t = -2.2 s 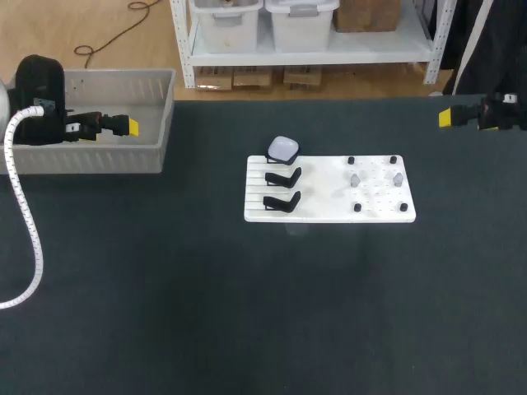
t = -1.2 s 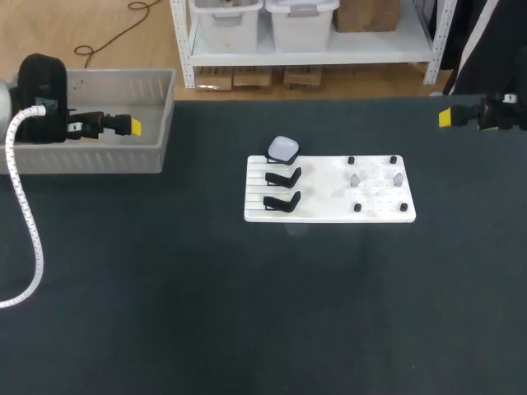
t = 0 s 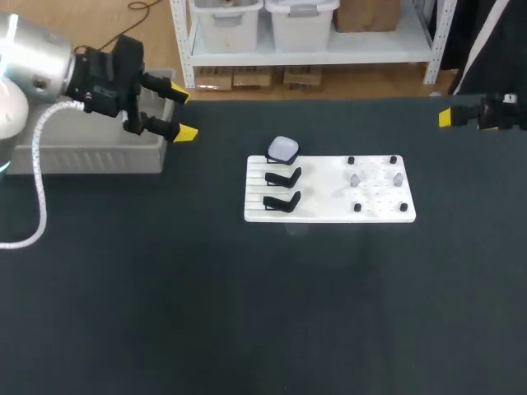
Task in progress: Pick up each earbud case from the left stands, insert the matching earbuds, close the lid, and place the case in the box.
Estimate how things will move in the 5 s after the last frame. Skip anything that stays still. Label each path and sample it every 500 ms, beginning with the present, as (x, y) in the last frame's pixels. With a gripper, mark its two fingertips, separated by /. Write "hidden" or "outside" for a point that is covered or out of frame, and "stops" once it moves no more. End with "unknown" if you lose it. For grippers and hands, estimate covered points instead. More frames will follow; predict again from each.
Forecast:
robot's left gripper: (187, 99)/(193, 133) (195, 100)/(194, 130) (214, 104)/(214, 135) (231, 108)/(230, 139) (250, 124)/(246, 153) (262, 130)/(260, 159) (271, 137)/(268, 162) (276, 137)/(274, 156) (280, 140)/(278, 156) stops

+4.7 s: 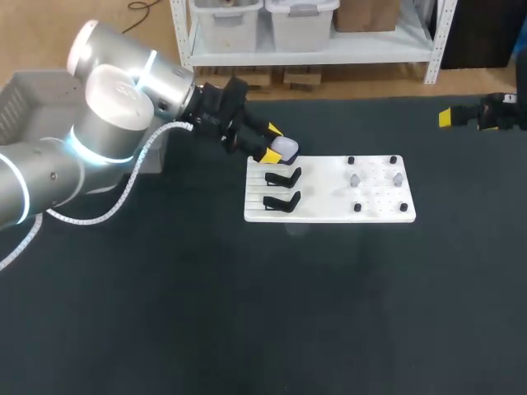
lavender earbud case: (283, 149) (283, 149) (284, 148) (284, 146) (285, 143) (277, 121) (270, 100) (268, 89) (274, 95) (280, 101) (284, 106)
robot's left gripper: (280, 139)/(279, 158) (279, 142)/(278, 159) (280, 144)/(279, 158) (281, 147)/(280, 156) (280, 141)/(280, 149) (277, 127)/(277, 135) (268, 92)/(266, 100) (263, 87)/(261, 96) (262, 88)/(261, 97) (276, 97)/(275, 106) (282, 105)/(281, 113)
robot's right gripper: (442, 122)/(479, 125) (442, 122)/(479, 125) (442, 122)/(479, 125) (442, 122)/(479, 125) (442, 122)/(479, 125) (442, 122)/(479, 125) (442, 122)/(479, 125) (442, 122)/(479, 125) (442, 122)/(479, 125) (412, 131)/(447, 127) (369, 150)/(403, 141)

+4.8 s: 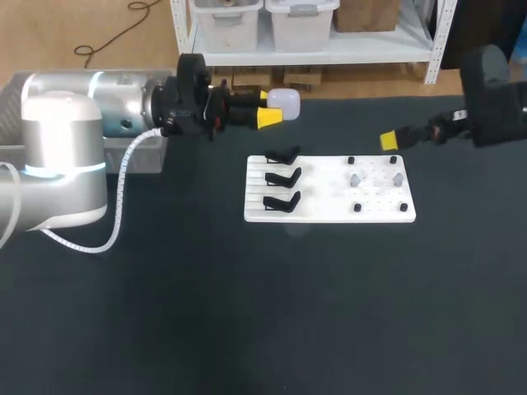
lavender earbud case: (283, 105) (284, 107) (285, 109) (285, 109) (285, 109) (283, 110) (281, 112) (279, 114) (276, 120) stops
robot's left gripper: (282, 104)/(281, 112) (283, 109)/(282, 118) (283, 109)/(282, 117) (283, 109)/(282, 117) (283, 109)/(282, 117) (283, 108)/(282, 116) (283, 108)/(282, 117) (277, 116)/(275, 125) (274, 122)/(273, 131) stops
robot's right gripper: (386, 143)/(421, 136) (338, 149)/(373, 139) (304, 128)/(340, 117) (287, 121)/(322, 112) (287, 119)/(323, 111) (285, 113)/(323, 107) (294, 94)/(331, 87) (335, 111)/(374, 94) (376, 149)/(418, 129) (390, 169)/(433, 145) (389, 169)/(432, 146)

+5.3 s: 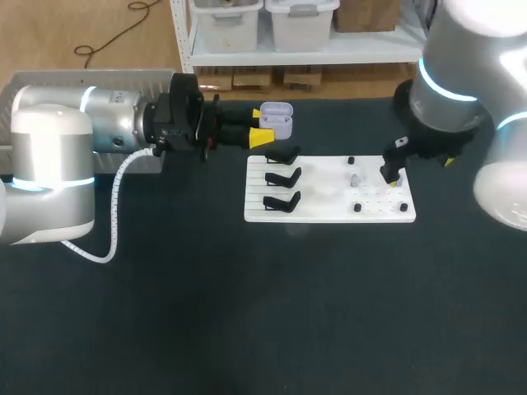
lavender earbud: (399, 179) (399, 179) (399, 179) (399, 179) (399, 179) hidden hidden hidden hidden hidden (408, 151)
robot's right gripper: (394, 182)/(441, 163) (385, 180)/(433, 167) (388, 180)/(437, 169) (388, 180)/(438, 169) (379, 179)/(430, 174) (384, 186)/(416, 180) (389, 180)/(409, 176) (393, 181)/(408, 178) (398, 182)/(407, 179) (399, 179)/(408, 177) (406, 150)/(415, 149)

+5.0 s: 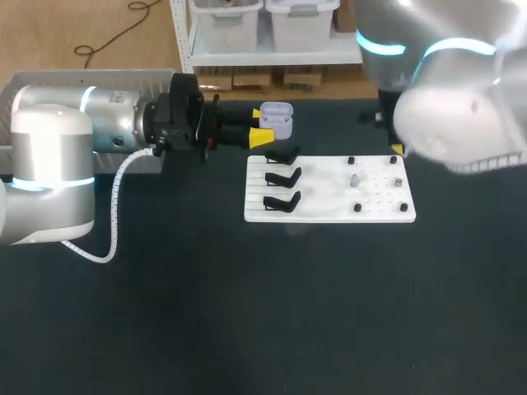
lavender earbud case: (276, 121) (276, 121) (276, 121) (276, 121) (277, 121) (283, 125) (290, 132) (295, 136) stops
lavender earbud: (408, 151) (406, 137) (402, 131) (380, 116) (367, 112) (351, 108) (337, 109) (323, 112) (313, 111) (309, 109) (305, 118)
robot's left gripper: (274, 123)/(273, 133) (274, 123)/(273, 133) (274, 123)/(273, 133) (274, 123)/(273, 133) (274, 123)/(273, 133) (283, 129)/(282, 139) (289, 136)/(289, 147) (293, 138)/(293, 148) stops
robot's right gripper: (406, 150)/(415, 149) (403, 134)/(413, 134) (400, 127)/(410, 127) (374, 114)/(384, 116) (368, 112)/(378, 113) (351, 106)/(360, 107) (335, 105)/(344, 107) (318, 112)/(327, 114) (311, 111)/(319, 113) (299, 107)/(307, 107) (294, 116)/(303, 117)

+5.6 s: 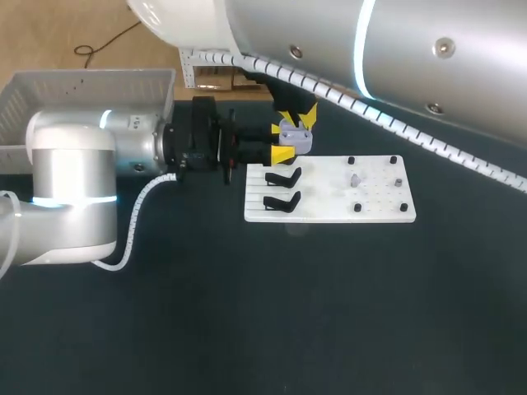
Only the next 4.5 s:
robot's right gripper: (302, 126)/(310, 127) (300, 123)/(307, 124) (301, 123)/(308, 124) (301, 124)/(309, 124) (297, 129)/(305, 130) (298, 130)/(305, 132) (301, 129)/(310, 130) (294, 122)/(315, 127) (331, 102)/(358, 105) (360, 113)/(407, 117)

